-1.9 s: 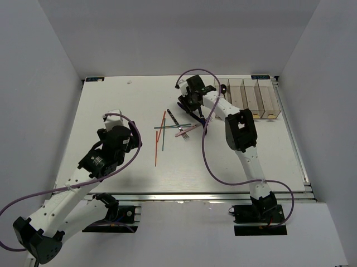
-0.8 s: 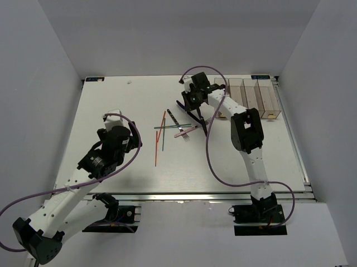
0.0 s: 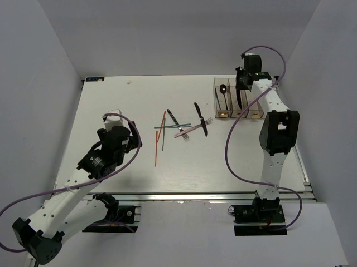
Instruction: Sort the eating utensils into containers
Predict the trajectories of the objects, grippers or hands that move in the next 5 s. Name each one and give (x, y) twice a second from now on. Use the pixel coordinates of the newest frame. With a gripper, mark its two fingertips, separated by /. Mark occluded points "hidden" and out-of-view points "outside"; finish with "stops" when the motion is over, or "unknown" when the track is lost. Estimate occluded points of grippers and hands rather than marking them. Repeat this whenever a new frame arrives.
dark blue knife: (239, 90) (235, 95) (232, 99) hidden (232, 99) stops
black knife: (201, 119) (201, 119) (201, 119) (201, 119) (201, 119) (201, 119) (202, 119) (200, 120) (209, 103) (232, 95) (240, 99)
robot's right gripper: (237, 87)/(239, 87) (236, 93)/(238, 93) (229, 86)/(240, 86) (194, 98)/(204, 96) (195, 114)/(203, 112) (196, 116)/(203, 114) (199, 115)/(200, 115) (197, 116)/(197, 116) (206, 93)/(206, 93) (240, 90)/(241, 90) (234, 86)/(244, 88)

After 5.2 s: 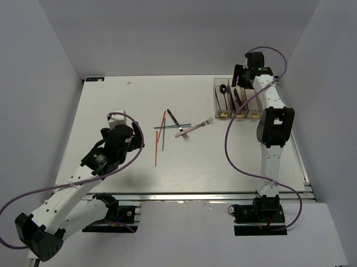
green chopstick: (172, 126) (172, 126) (172, 126) (172, 126) (172, 127) (172, 127) (171, 128) (170, 129) (172, 102) (216, 91) (252, 91)
robot's right gripper: (233, 86)/(245, 88) (201, 97)/(211, 96) (169, 126)/(176, 116) (173, 131)/(176, 123) (173, 129)/(173, 126) (173, 128)/(173, 127) (171, 129)/(171, 128) (169, 129)/(169, 129) (184, 92)/(184, 92) (247, 82)/(247, 82) (252, 88)/(254, 88)

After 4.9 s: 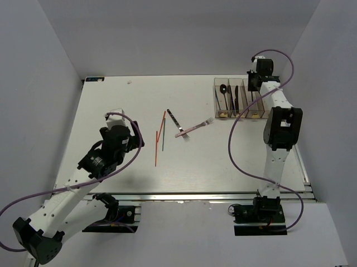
green chopstick: (252, 90) (254, 99) hidden hidden hidden hidden (253, 98) stops
orange chopstick: (156, 149) (156, 149) (156, 149) (155, 148) (153, 148) (154, 149) (164, 153) (180, 146) (203, 127) (254, 93) (247, 97)
robot's left gripper: (120, 138)/(140, 134) (122, 138)/(141, 134) (142, 141)/(155, 139) (148, 147)/(158, 145) (150, 147)/(155, 147) (152, 148)/(153, 148) (170, 148)/(171, 148) (180, 143)/(180, 143) (159, 141)/(174, 137) (151, 140)/(168, 138) (146, 139)/(163, 136)
robot's right gripper: (252, 88)/(252, 88) (246, 88)/(258, 89) (225, 97)/(242, 97) (218, 105)/(232, 105) (215, 107)/(229, 106) (211, 109)/(225, 107) (182, 123)/(194, 124) (177, 130)/(177, 130) (221, 85)/(221, 85) (257, 77)/(258, 77) (248, 77)/(264, 79)

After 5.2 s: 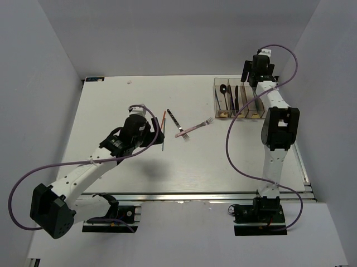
green chopstick: (164, 135) (164, 135) (164, 135) (163, 135) (164, 135) (164, 136) (171, 137) (187, 136) (206, 126) (248, 98) (250, 92)
robot's left gripper: (146, 138)/(163, 136) (156, 128)/(167, 127) (161, 128)/(166, 128) (161, 129)/(166, 129) (163, 131)/(168, 131) (165, 132)/(165, 132) (169, 137)/(169, 137) (190, 136)/(190, 136) (187, 134)/(195, 132) (158, 131)/(175, 129) (152, 131)/(169, 129)
robot's right gripper: (248, 77)/(264, 80) (229, 98)/(245, 101) (221, 121)/(236, 123) (221, 120)/(236, 122) (220, 121)/(235, 123) (219, 120)/(234, 122) (199, 124)/(210, 125) (187, 124)/(197, 126) (194, 119)/(194, 119) (259, 79)/(259, 79) (246, 82)/(259, 83)

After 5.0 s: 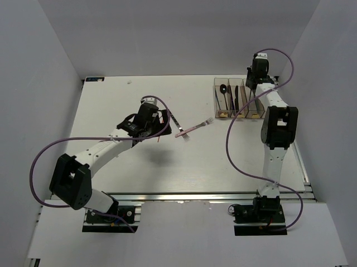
green chopstick: (250, 92) (251, 98) hidden hidden (251, 99) stops
orange chopstick: (161, 126) (161, 126) (161, 126) (160, 126) (160, 139) (180, 141) (211, 121) (242, 101) (257, 94) (258, 97) (258, 98)
robot's left gripper: (153, 132)/(170, 129) (153, 121)/(169, 119) (154, 124)/(163, 124) (160, 125)/(161, 125) (163, 140)/(163, 140) (181, 136)/(181, 136) (181, 130)/(185, 130) (162, 138)/(176, 135) (166, 152)/(180, 150) (160, 144)/(176, 142) (173, 115)/(189, 121)
robot's right gripper: (252, 82)/(253, 82) (247, 80)/(262, 84) (237, 98)/(252, 103) (230, 99)/(245, 103) (207, 107)/(215, 110) (177, 118)/(188, 120) (182, 119)/(182, 119) (249, 77)/(250, 77) (262, 76)/(262, 76) (252, 77)/(268, 80) (251, 91)/(268, 97)

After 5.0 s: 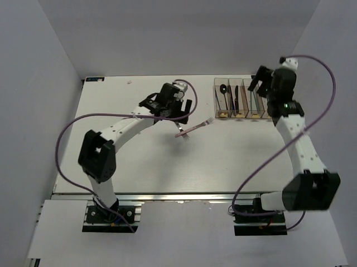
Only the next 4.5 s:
pink-handled fork: (194, 128) (194, 128) (194, 128) (197, 120) (200, 109) (206, 109) (209, 109) (210, 111) (223, 95) hidden
robot's left gripper: (171, 115)/(187, 120) (185, 122)/(194, 130) (192, 127)/(198, 134) (195, 133)/(195, 133) (200, 112)/(201, 112) (208, 111)/(208, 111) (210, 112)/(210, 112) (211, 114)/(212, 115) (193, 112)/(209, 116) (165, 138)/(182, 140)
robot's right gripper: (253, 81)/(271, 88) (245, 111)/(263, 115) (241, 116)/(258, 119) (242, 114)/(259, 117) (230, 118)/(239, 123) (214, 116)/(219, 119) (211, 109)/(216, 110) (210, 106)/(211, 106) (230, 81)/(230, 81) (274, 72)/(274, 72)

